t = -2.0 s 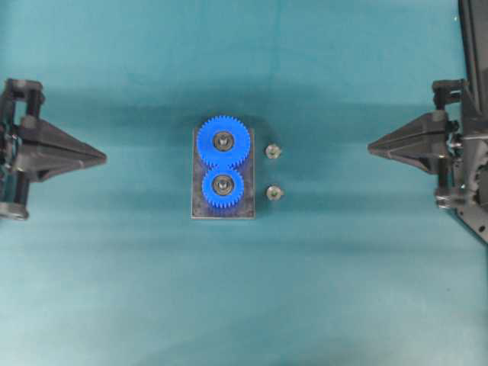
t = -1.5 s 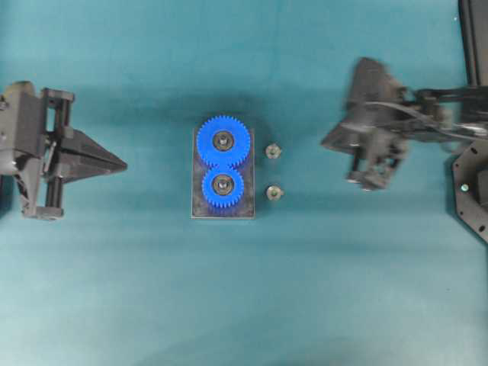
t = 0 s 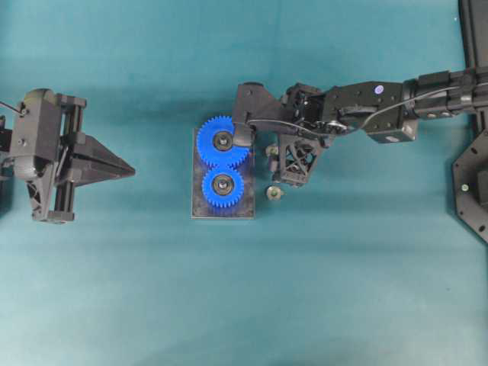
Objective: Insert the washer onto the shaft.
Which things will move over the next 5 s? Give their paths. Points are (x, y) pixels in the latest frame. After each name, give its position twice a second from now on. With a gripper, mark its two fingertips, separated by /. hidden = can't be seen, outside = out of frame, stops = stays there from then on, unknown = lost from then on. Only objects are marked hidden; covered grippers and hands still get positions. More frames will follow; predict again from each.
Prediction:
metal washer: (273, 151) (273, 151) (273, 152) (267, 143) (238, 135) (228, 140) (225, 141) stops
robot's right gripper: (270, 169)/(277, 130) (270, 165)/(275, 135) (271, 161)/(273, 146) (268, 147)/(271, 132) (227, 137)/(230, 121) (223, 145)/(225, 130) (221, 146)/(222, 130) (220, 151)/(224, 124) (233, 154)/(237, 116) (273, 187)/(276, 149) (269, 208)/(273, 173)

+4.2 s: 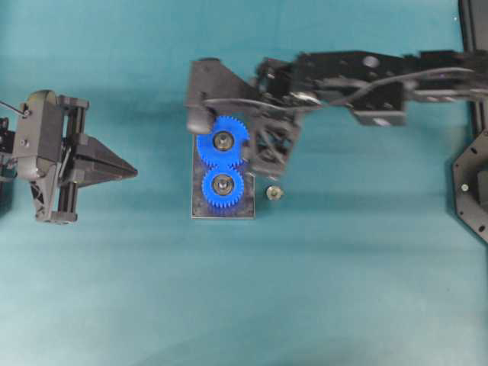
metal washer: (274, 192) (274, 192) (274, 192) (274, 192) (277, 195) (263, 194) (239, 190) (224, 186) stops
robot's right gripper: (249, 160)/(254, 121) (272, 201)/(275, 164) (269, 209)/(273, 174) (270, 209)/(274, 177) (272, 203)/(274, 187) (274, 198)/(275, 183) (231, 188)/(232, 172) (220, 191)/(220, 175) (220, 192)/(221, 176) (223, 198)/(225, 157) (232, 193)/(233, 153)

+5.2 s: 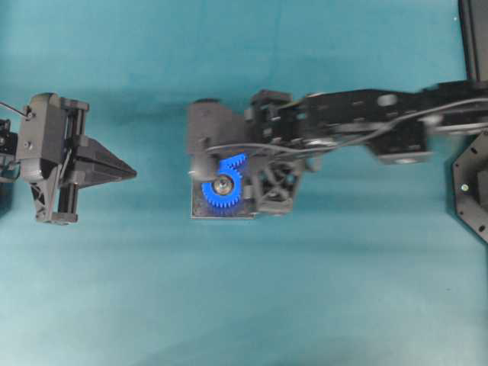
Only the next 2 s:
robot's right gripper: (242, 191)/(244, 149) (274, 171)/(275, 152) (295, 160)/(295, 159) (316, 171)/(316, 170) (319, 171)/(319, 170)

